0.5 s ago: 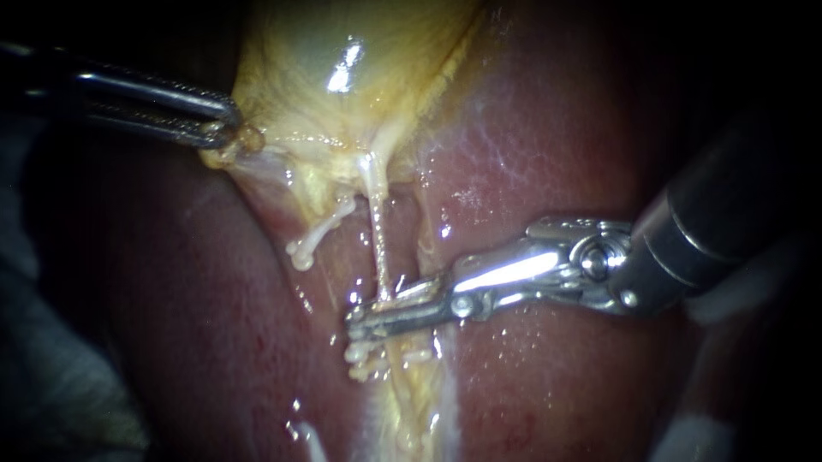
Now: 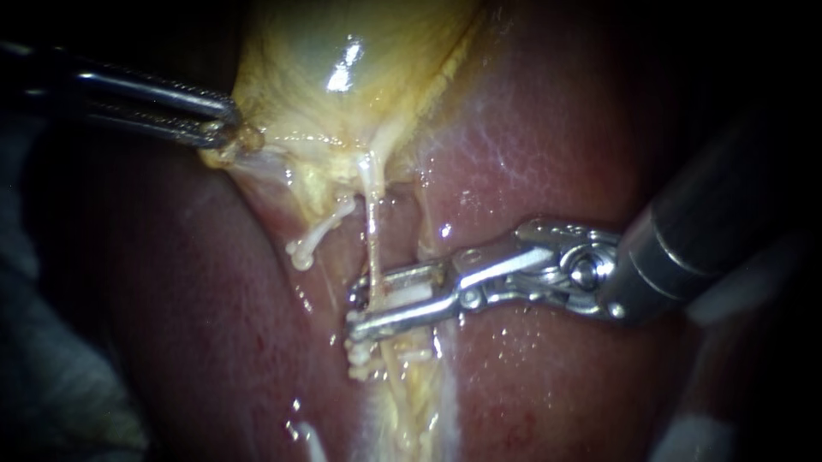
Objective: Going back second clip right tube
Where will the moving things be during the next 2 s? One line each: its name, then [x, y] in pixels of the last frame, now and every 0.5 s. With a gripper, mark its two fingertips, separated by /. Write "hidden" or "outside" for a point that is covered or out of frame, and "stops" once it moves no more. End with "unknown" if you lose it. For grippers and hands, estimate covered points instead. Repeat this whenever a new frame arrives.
white surgical clip: [394, 302] [405, 296] [379, 329] [389, 320] [399, 312]
right gripper: [353, 289]/[352, 331] [370, 272]/[367, 326] [362, 317]/[374, 384] [417, 273]/[430, 350] [472, 228]/[487, 315]

